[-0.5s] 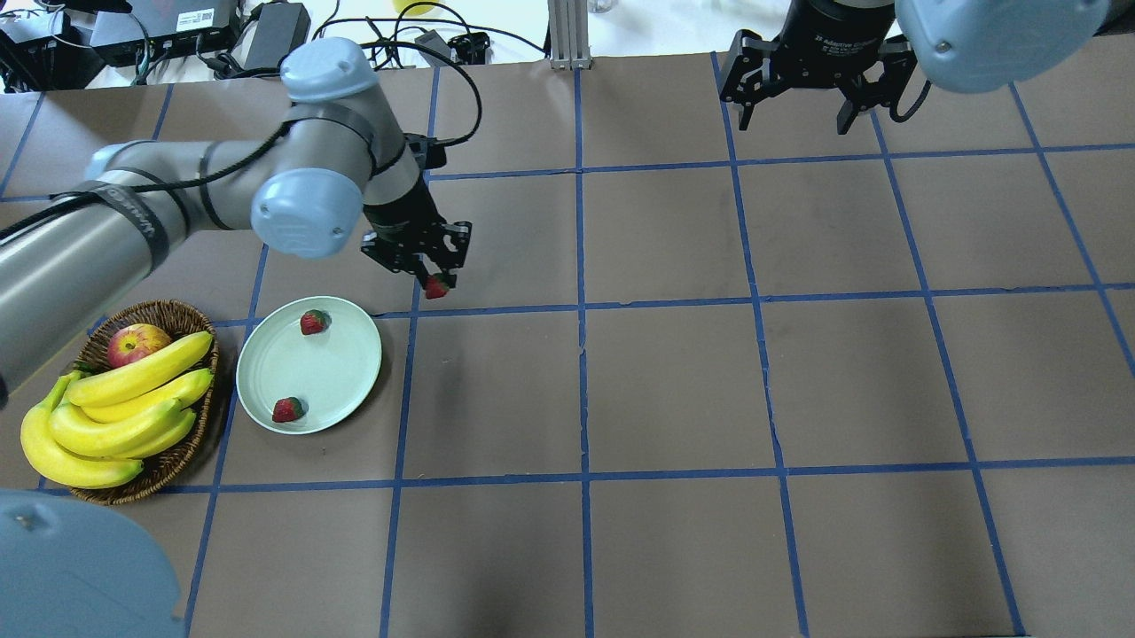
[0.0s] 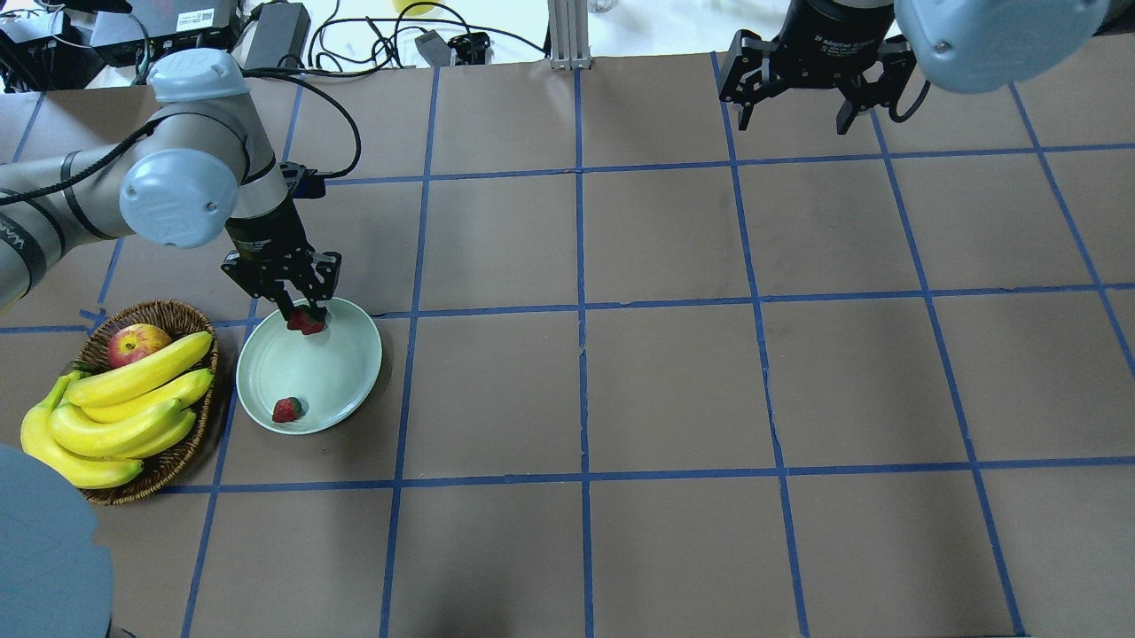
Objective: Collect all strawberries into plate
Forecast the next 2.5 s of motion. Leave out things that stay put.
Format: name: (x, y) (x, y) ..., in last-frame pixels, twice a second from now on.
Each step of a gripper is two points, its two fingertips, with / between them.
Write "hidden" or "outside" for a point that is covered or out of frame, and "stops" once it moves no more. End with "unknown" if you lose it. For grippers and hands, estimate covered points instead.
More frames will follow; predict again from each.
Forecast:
red strawberry: (301, 321) (297, 379) stops
robot's left gripper: (292, 316)/(319, 316) (263, 298)/(329, 298) (208, 215)/(288, 214) (187, 184)/(279, 178) (234, 193)/(323, 186) (251, 220)/(339, 213)

